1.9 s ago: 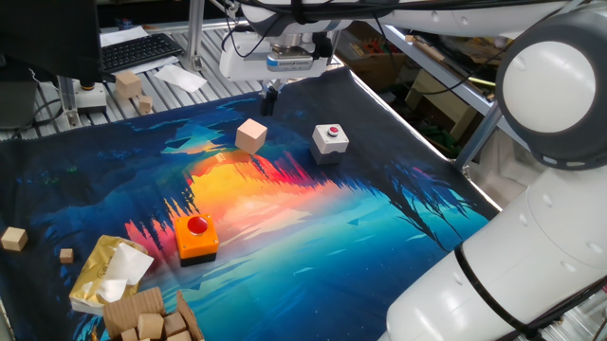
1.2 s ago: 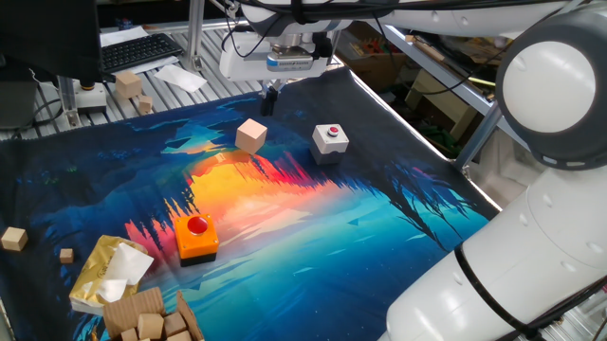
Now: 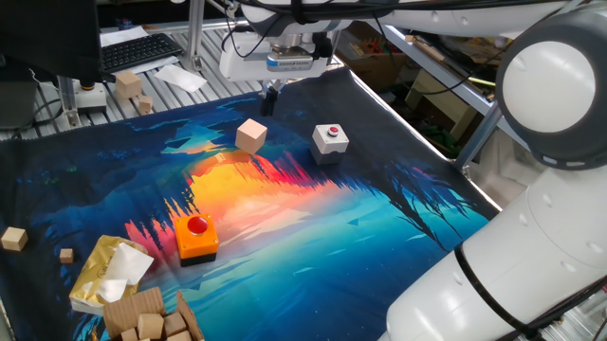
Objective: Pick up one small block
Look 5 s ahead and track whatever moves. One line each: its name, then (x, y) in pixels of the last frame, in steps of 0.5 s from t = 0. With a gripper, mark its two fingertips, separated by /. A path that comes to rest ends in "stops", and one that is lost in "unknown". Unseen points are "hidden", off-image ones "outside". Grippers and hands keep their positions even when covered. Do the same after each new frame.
gripper: (266, 115)/(266, 115) (259, 112)/(259, 112) (253, 109)/(253, 109) (251, 105)/(251, 105) (253, 101)/(253, 101) (254, 100)/(254, 100) (255, 101)/(255, 101) (256, 101)/(256, 101) (257, 101)/(257, 101) (258, 103)/(258, 103) (257, 115)/(257, 115)

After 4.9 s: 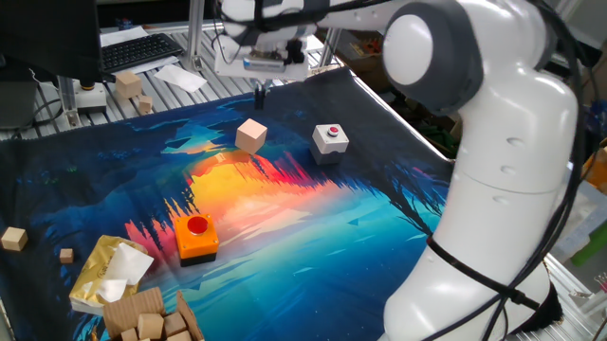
gripper: (258, 110)/(258, 110) (254, 116)/(254, 116) (254, 116)/(254, 116) (254, 117)/(254, 117) (254, 120)/(254, 120) (254, 122)/(254, 122) (254, 122)/(254, 122) (254, 122)/(254, 122) (269, 128)/(239, 119) (267, 135)/(240, 124) (267, 137)/(240, 125)

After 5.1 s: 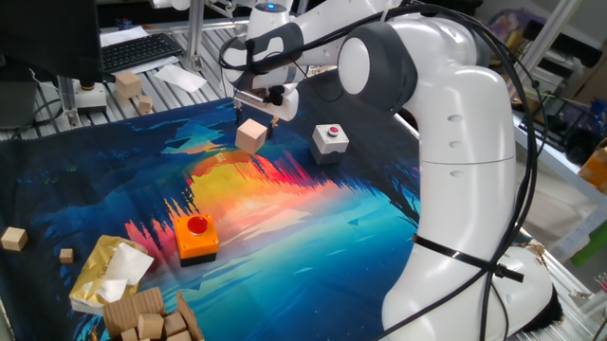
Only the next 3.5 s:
light wooden block: (251, 136) (251, 136) (251, 136) (250, 136) (249, 136) (240, 129) (236, 129) (230, 130)
gripper: (267, 137)/(240, 126) (267, 138)/(240, 126) (267, 138)/(240, 126) (267, 138)/(240, 126) (260, 134)/(243, 127) (254, 127)/(235, 122) (248, 124)/(227, 120) (242, 123)/(220, 122)

